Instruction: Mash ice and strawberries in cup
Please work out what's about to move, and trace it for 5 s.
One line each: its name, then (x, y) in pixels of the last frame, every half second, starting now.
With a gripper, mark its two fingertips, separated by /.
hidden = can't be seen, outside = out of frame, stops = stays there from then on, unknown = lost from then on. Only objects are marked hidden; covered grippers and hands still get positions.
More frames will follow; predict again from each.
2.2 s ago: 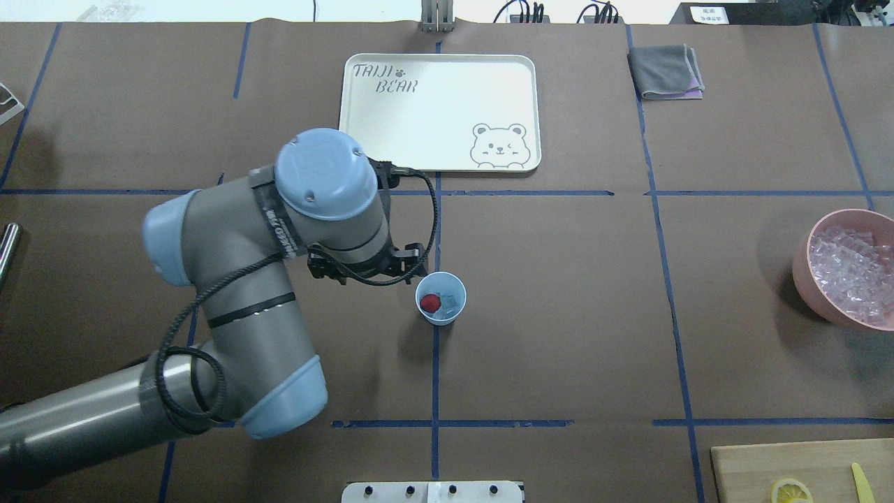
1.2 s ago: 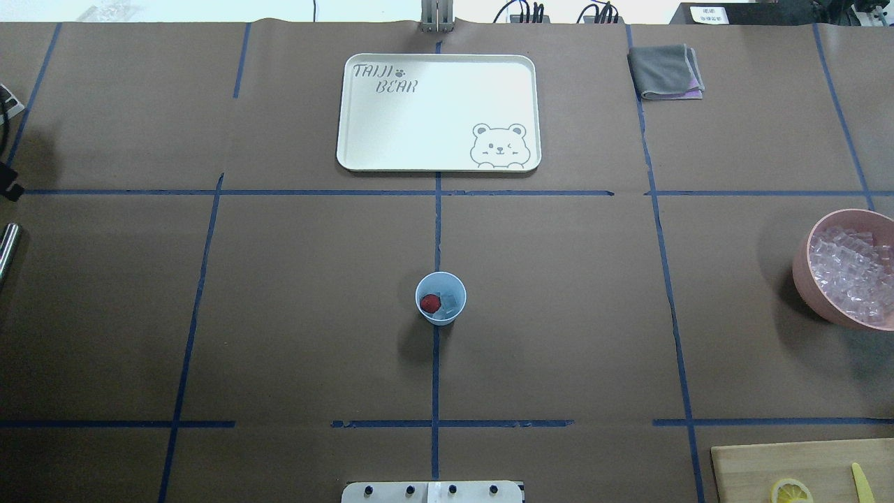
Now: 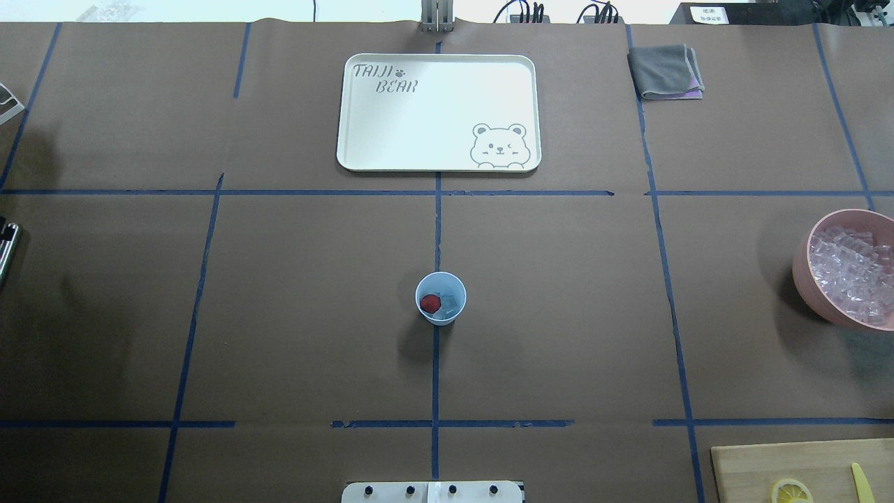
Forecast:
steel muddler with black tip: (1, 274) (1, 274) (1, 274) (1, 274) (8, 267) (57, 208) (154, 142) (253, 128) (324, 151) (395, 175) (417, 211)
robot's left gripper: outside/(12, 235) outside/(20, 250) outside/(30, 253) (4, 252)/(26, 255) (15, 244)/(29, 246) (69, 172)/(82, 177) (168, 94)/(178, 103) (280, 80)/(287, 93) (378, 117)/(385, 135) (418, 157)/(425, 178) (429, 201)/(436, 222)

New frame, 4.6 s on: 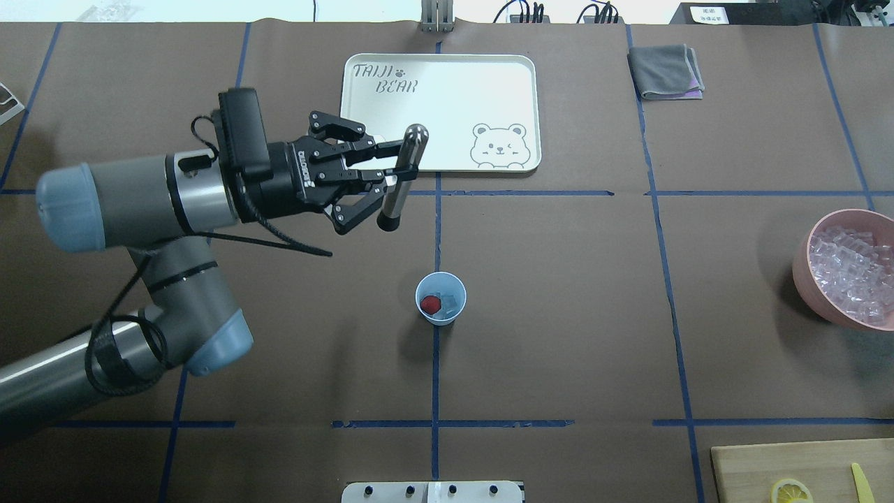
steel muddler with black tip: (402, 177) (419, 215) (435, 264) (440, 282) (446, 282) (450, 264) (451, 227) (390, 205) (233, 211) (76, 218) hidden
robot's left gripper: (419, 160)/(426, 181) (431, 208)/(438, 228) (443, 244)/(451, 264) (446, 259)/(453, 278) (454, 262)/(461, 281) (461, 225)/(470, 245) (474, 179)/(487, 198) (409, 163)/(424, 178) (266, 169)/(281, 181) (78, 181)/(97, 188) outside/(1, 222)

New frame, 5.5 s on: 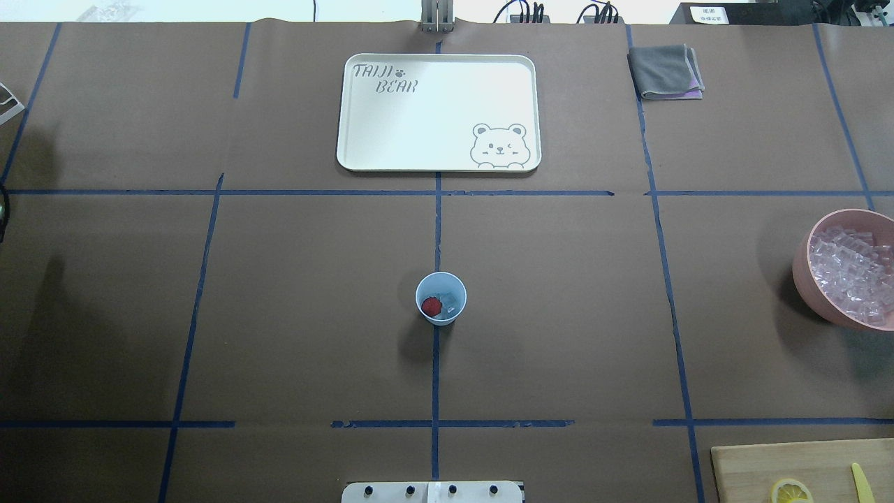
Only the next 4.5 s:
steel muddler with black tip: hidden hidden (3, 245) (12, 266) (17, 272) stops
robot's left gripper: outside/(3, 236) outside/(8, 238) (1, 236)/(19, 237) outside/(42, 239) outside/(19, 239) outside outside outside outside outside

